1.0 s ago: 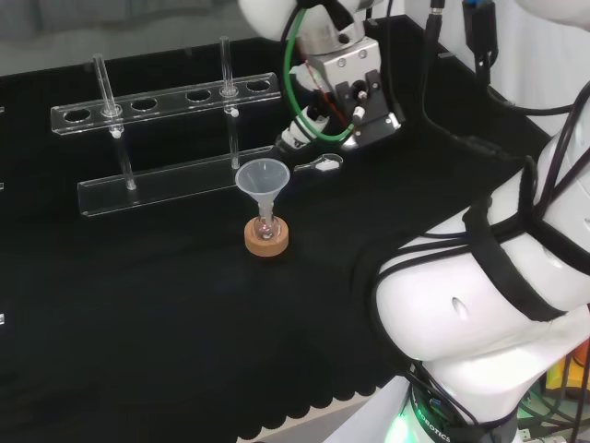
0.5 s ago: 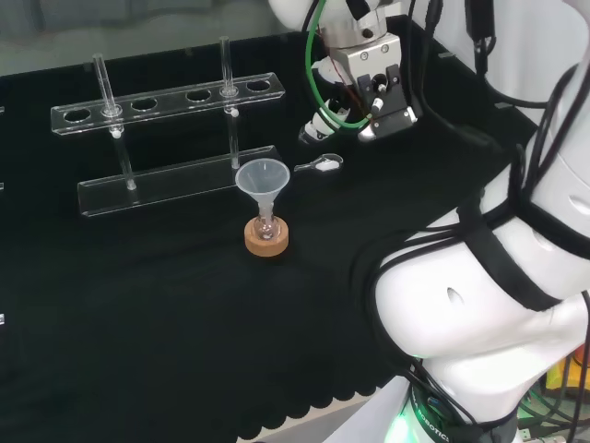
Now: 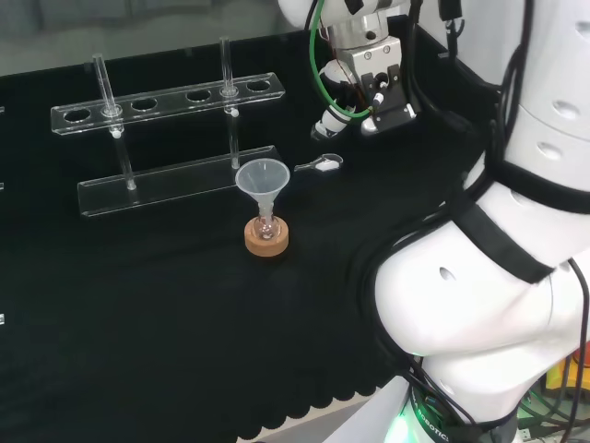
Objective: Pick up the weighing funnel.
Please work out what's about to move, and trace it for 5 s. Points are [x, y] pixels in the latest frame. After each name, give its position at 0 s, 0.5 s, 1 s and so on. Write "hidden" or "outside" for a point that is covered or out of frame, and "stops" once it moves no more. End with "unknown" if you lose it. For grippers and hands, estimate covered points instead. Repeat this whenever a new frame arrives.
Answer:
robot's hand: [327, 112] [330, 124] [335, 139] [334, 150] [329, 156] [330, 156] [332, 157] [333, 158] [323, 159] [327, 165] [335, 166]

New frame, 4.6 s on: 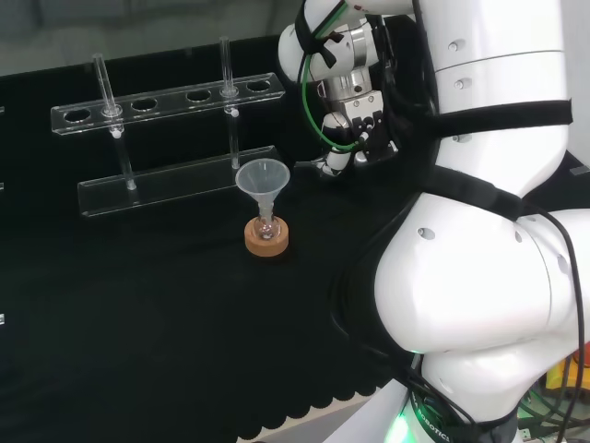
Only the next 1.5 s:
small glass weighing funnel with white powder: [321, 163] [325, 150] [329, 136] [334, 125]
robot's hand: [330, 166] [335, 162] [343, 140] [351, 129]

